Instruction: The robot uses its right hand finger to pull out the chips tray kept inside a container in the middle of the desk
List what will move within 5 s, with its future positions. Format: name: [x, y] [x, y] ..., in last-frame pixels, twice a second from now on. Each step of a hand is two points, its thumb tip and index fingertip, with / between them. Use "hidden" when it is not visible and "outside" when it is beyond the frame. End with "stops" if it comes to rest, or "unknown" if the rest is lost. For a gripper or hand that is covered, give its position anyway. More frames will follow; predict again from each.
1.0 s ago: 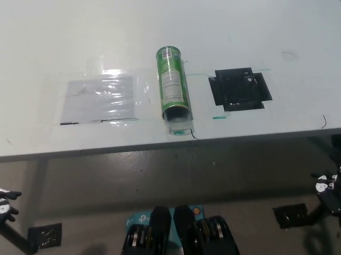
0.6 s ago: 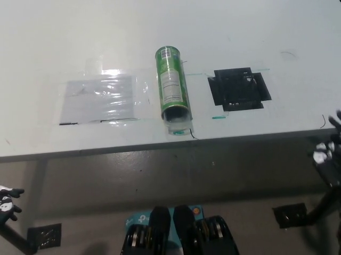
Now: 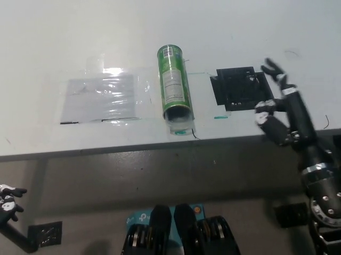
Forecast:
clear plastic chips tray: [174, 96] [174, 96] [174, 96] [174, 96] [174, 96] [174, 95] [173, 95] [174, 97] [176, 113] [177, 120] [178, 130]
left robot hand: [23, 210]/[27, 191] [23, 210]/[28, 190] [24, 207]/[28, 188] [22, 206]/[26, 186] [22, 207]/[26, 187] [21, 207]/[26, 189] [18, 206]/[25, 190] stops
right robot hand: [256, 107]/[266, 59] [220, 107]/[226, 78] [199, 117]/[186, 99] [187, 125]/[173, 112] [185, 123]/[170, 104] [186, 125]/[172, 108] [184, 134]/[174, 117] [184, 138]/[175, 120] [190, 162]/[175, 143] [191, 169]/[180, 149] [192, 183]/[178, 163]

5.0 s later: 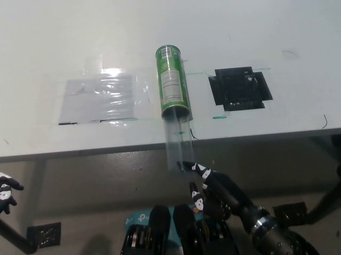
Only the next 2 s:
left robot hand: [17, 204]/[23, 189] [14, 209]/[22, 194] [12, 215]/[21, 201] [13, 216]/[22, 201] [11, 219]/[22, 205]
right robot hand: [192, 183]/[178, 163] [193, 181]/[183, 156] [203, 158]/[189, 130] [254, 175]/[244, 144] [303, 178]/[305, 152]

